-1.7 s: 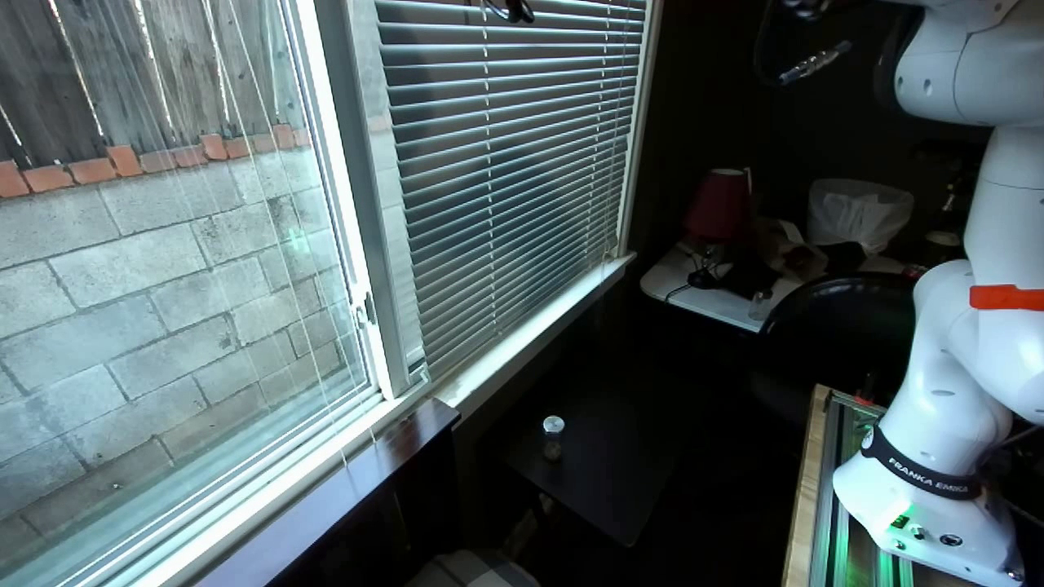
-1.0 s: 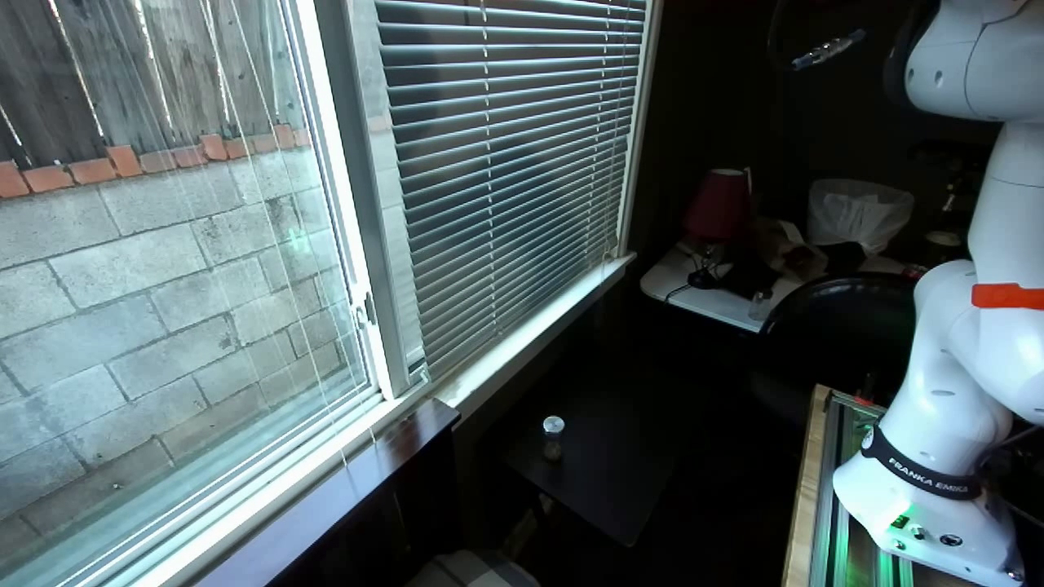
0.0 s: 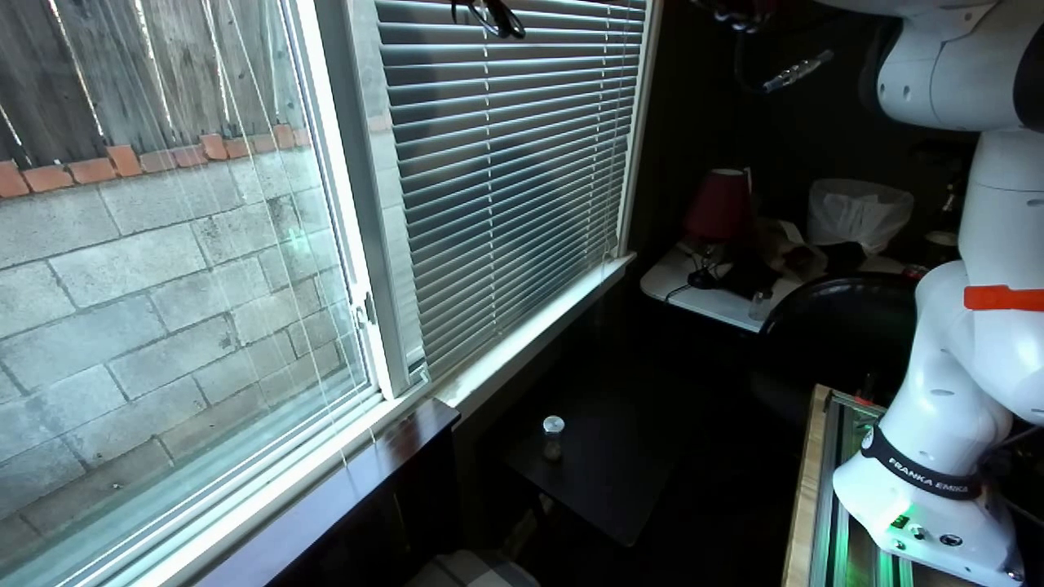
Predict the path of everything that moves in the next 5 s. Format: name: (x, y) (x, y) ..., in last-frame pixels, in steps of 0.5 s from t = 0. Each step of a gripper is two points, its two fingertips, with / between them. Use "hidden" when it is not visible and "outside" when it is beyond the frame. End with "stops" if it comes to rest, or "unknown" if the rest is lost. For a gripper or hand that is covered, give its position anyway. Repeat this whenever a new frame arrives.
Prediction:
white blind pull cord: (294, 233) (290, 234) (287, 235) (322, 234) (357, 232) (375, 231) (326, 230) (276, 229) (255, 235) (260, 243) (251, 243)
gripper: outside outside outside (265, 51)/(264, 50) (315, 148)/(314, 148) (401, 208)/(400, 207) (439, 201)/(439, 201) (438, 190)/(436, 190) (429, 179)/(403, 178) (507, 100)/(468, 96) outside

